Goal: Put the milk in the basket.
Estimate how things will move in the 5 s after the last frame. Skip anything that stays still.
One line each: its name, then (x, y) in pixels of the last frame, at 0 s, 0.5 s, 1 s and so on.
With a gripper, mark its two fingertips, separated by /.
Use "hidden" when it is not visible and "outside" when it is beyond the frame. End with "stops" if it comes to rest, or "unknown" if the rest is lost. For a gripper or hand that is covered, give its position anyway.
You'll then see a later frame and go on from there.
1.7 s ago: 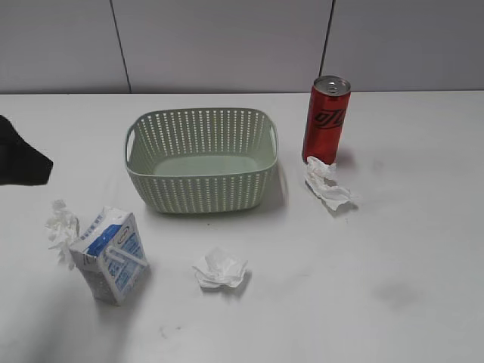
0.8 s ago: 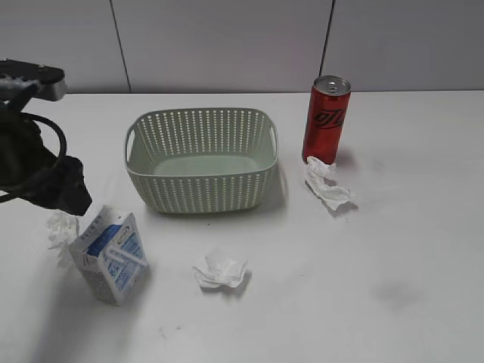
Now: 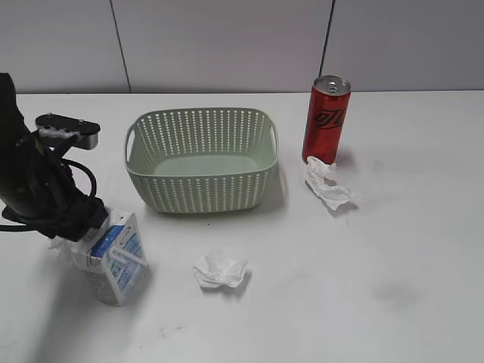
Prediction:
robot's left gripper: (61, 231)/(95, 247) (79, 240)/(79, 240) (61, 235)/(95, 250) (46, 227)/(87, 246) (16, 181)/(62, 200) outside outside outside stops

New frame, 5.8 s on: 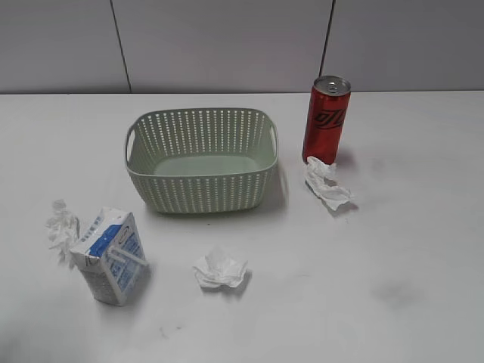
blue and white milk carton: (110, 257) (110, 257) (110, 257) (110, 257) (108, 259) (99, 263) (86, 205) (118, 109) (144, 116) (168, 149) (175, 154)
robot's left gripper: outside outside/(43, 229) (54, 215)/(100, 236) (83, 236)/(126, 254) (95, 250)/(130, 265) (99, 257)/(120, 266) (88, 198)/(110, 208) (113, 86)/(137, 94) (156, 107)/(176, 115) (170, 146)/(187, 154) (165, 145)/(197, 160)

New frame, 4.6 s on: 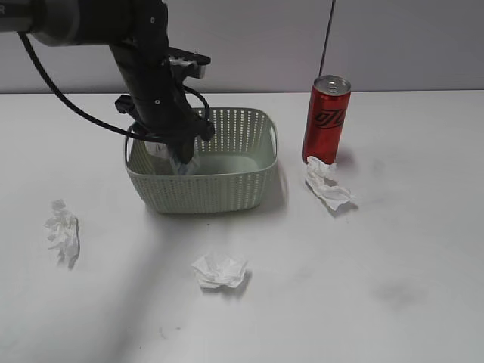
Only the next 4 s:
robot's left gripper: (170, 151)/(187, 159) (165, 145)/(197, 160) (158, 105)/(194, 121) (107, 33)/(150, 51) outside/(37, 55) outside outside stops

